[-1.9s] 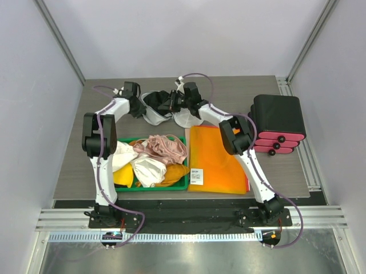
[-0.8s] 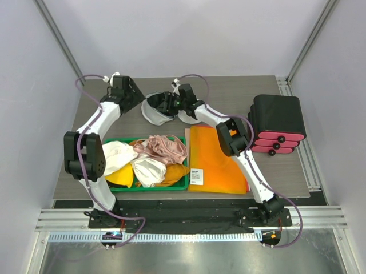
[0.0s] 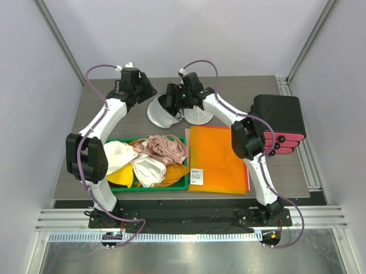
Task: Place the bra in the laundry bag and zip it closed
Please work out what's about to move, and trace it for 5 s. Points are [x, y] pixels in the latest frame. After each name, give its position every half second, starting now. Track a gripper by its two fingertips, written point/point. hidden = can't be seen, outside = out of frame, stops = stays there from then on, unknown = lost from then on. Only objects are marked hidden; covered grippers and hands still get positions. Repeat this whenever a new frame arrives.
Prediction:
white mesh laundry bag: [178, 111] [179, 111] [179, 111] [179, 111] [179, 111] [178, 111] [175, 107] [172, 103] stops
robot's left gripper: [148, 96]/[156, 91] [166, 90]/[171, 87] [177, 100]/[180, 99] [177, 100]/[180, 99] [175, 103]/[178, 102] [174, 102]/[177, 102] [171, 107]/[174, 106] [169, 109]/[176, 106] [168, 99]/[181, 95] [186, 104]/[202, 109] [188, 99]/[194, 100]
robot's right gripper: [164, 105]/[180, 107] [196, 104]/[210, 107] [212, 110]/[216, 111] [212, 114]/[216, 115] [211, 111]/[213, 111] [212, 111]/[212, 111] [201, 82]/[202, 82] [201, 79]/[201, 79] [202, 80]/[202, 80] [200, 82]/[201, 82] [198, 83]/[198, 84]

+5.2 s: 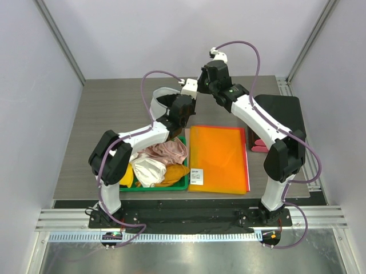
white mesh laundry bag: [171, 100] [170, 95] [170, 93] [171, 93] [170, 92] [170, 95] [170, 98] [170, 100] [171, 102] stops
robot's left gripper: [190, 99]/[192, 99] [177, 97]/[177, 97] [168, 88]/[168, 87] [168, 91]/[168, 91] [168, 90]/[168, 90] [166, 88]/[166, 88] [154, 96]/[163, 93] [154, 101]/[164, 99] [169, 101]/[177, 102] [172, 105]/[178, 106] [171, 105]/[177, 106]
robot's right gripper: [197, 84]/[198, 84] [201, 83]/[218, 87] [192, 94]/[204, 99] [185, 94]/[193, 101] [180, 96]/[186, 102] [180, 94]/[183, 97] [179, 101]/[180, 102] [178, 98]/[179, 101] [177, 101]/[178, 104] stops

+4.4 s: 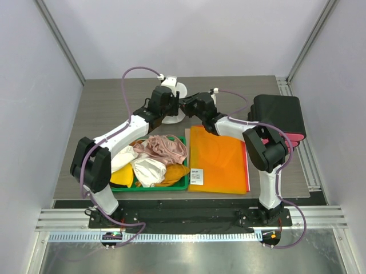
robot's left gripper: [172, 105]/[178, 106] [170, 105]/[177, 106] [173, 104]/[174, 104] [173, 105]/[174, 105] [169, 105]/[170, 105] [169, 106]/[170, 106] [173, 104]/[174, 104] [175, 105]/[176, 105] [167, 107]/[168, 107] [162, 106]/[163, 105] [167, 106]/[168, 105]
robot's right gripper: [177, 100]/[178, 103] [175, 101]/[176, 104] [176, 102]/[177, 103] [179, 102]/[180, 103] [184, 93]/[185, 94] [190, 92]/[199, 99] [185, 99]/[194, 109] [179, 100]/[182, 106] [177, 101]/[178, 101] [178, 91]/[179, 92] [187, 102]/[197, 111]

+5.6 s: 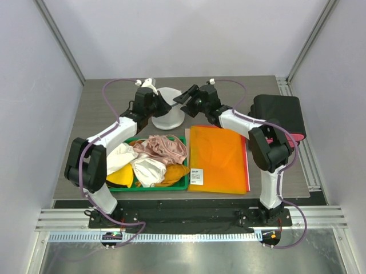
robot's left gripper: [169, 107]/[170, 107] [169, 107]/[170, 107] [164, 107]/[165, 107] [164, 106]/[165, 106] [167, 108]/[168, 108] [168, 108]/[169, 108] [164, 108]/[165, 107] [160, 107]/[160, 107] [163, 109]/[164, 109] stops
robot's right gripper: [175, 99]/[182, 108] [177, 101]/[178, 103] [181, 96]/[182, 97] [181, 91]/[181, 91] [184, 100]/[192, 108] [171, 100]/[176, 106] [174, 98]/[175, 99] [173, 92]/[175, 94] [175, 99]/[184, 106] [168, 103]/[174, 109] [167, 103]/[167, 103]

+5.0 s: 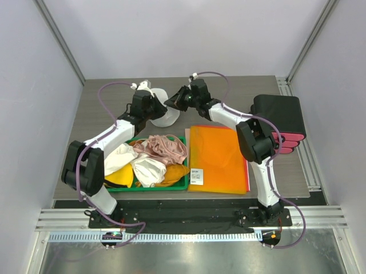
white mesh laundry bag: [164, 107] [174, 89] [177, 92] [179, 100] stops
robot's left gripper: [166, 110]/[166, 109] [158, 116]/[158, 116] [161, 114]/[164, 113] [172, 104]/[178, 103] [169, 105]/[175, 104] [171, 102]/[175, 102] [169, 103]/[169, 103] [149, 113]/[149, 113] [164, 102]/[173, 102] [169, 102]/[179, 102] [168, 104]/[178, 105]
robot's right gripper: [167, 103]/[167, 103] [180, 86]/[181, 86] [180, 96]/[181, 97] [180, 96]/[181, 97] [179, 96]/[179, 96] [178, 96]/[178, 96] [177, 98]/[177, 99] [182, 92]/[182, 92] [181, 97]/[182, 97] [181, 96]/[181, 96] [178, 96]/[178, 97]

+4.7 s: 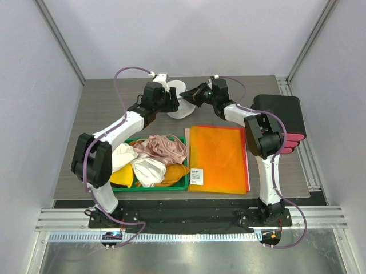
white mesh laundry bag: [180, 99] [178, 100] [177, 100] [178, 100] [178, 100] [178, 103] [182, 106] [184, 108] [181, 101] [183, 94] [183, 98]
robot's left gripper: [167, 103]/[178, 103] [168, 104]/[179, 105] [168, 101]/[176, 101] [169, 100]/[172, 100] [166, 100]/[166, 100] [161, 107]/[161, 107] [173, 104]/[174, 104] [176, 105]/[176, 105] [169, 106]/[170, 106] [156, 105]/[156, 105] [171, 106]/[181, 107]
robot's right gripper: [180, 96]/[180, 96] [178, 96]/[178, 97] [177, 96]/[178, 97] [177, 95]/[177, 96] [176, 96]/[176, 96] [176, 86]/[178, 90] [187, 100]/[199, 108] [184, 105]/[189, 113] [186, 100]/[187, 101] [189, 91]/[189, 92] [187, 93]/[187, 94]

